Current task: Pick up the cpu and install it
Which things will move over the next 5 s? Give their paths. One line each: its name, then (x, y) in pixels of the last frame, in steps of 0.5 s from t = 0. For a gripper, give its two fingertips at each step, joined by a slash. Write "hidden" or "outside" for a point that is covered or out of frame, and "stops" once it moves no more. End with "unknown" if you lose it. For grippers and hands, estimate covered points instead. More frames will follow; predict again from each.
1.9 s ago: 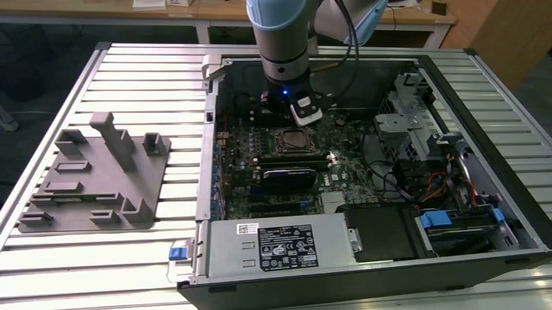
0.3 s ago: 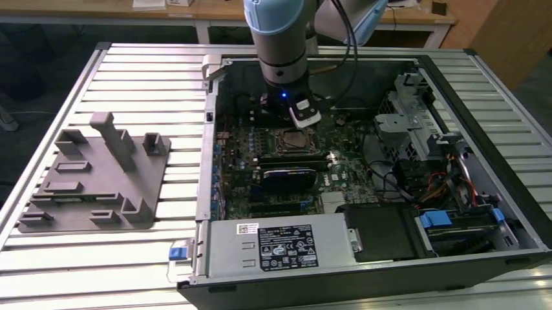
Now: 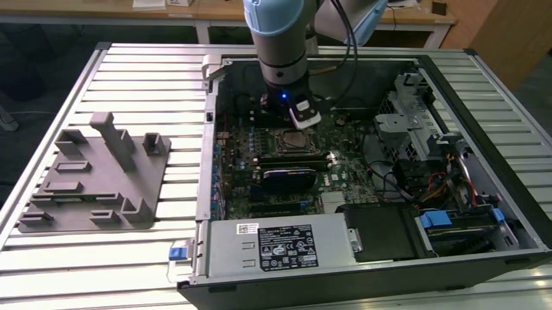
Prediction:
gripper: (294, 125)/(294, 125) (294, 126)/(294, 126) (294, 126)/(294, 126) (294, 124)/(294, 124) (295, 122)/(294, 122) (295, 124)/(295, 124) (296, 130)/(296, 130) (298, 136)/(298, 136) (298, 137)/(298, 137) (296, 138)/(295, 138) (292, 138)/(292, 138)

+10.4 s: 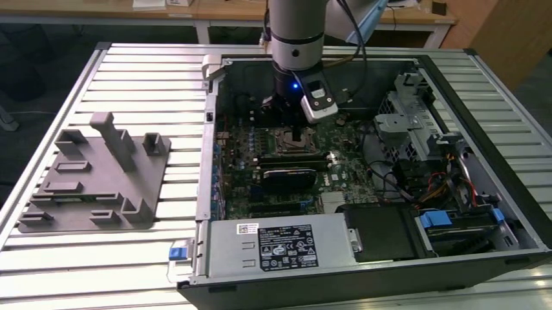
gripper: (296, 138)/(296, 138) (297, 141)/(297, 140) (298, 142)/(297, 142) (298, 144)/(298, 144) (299, 146)/(298, 146) (298, 148)/(298, 148) (298, 148)/(298, 148) (296, 149)/(296, 149) (292, 150)/(291, 150) stops

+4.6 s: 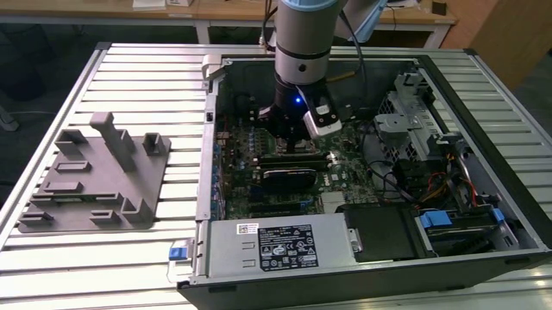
gripper: (290, 150)/(289, 150) (290, 150)/(290, 150) (289, 151)/(289, 151) (288, 152)/(288, 152) (286, 154)/(286, 154) (286, 155)/(285, 155) (284, 156)/(284, 156) (284, 154)/(283, 154) (282, 155)/(281, 155) (279, 155)/(279, 155) (277, 154)/(277, 154)

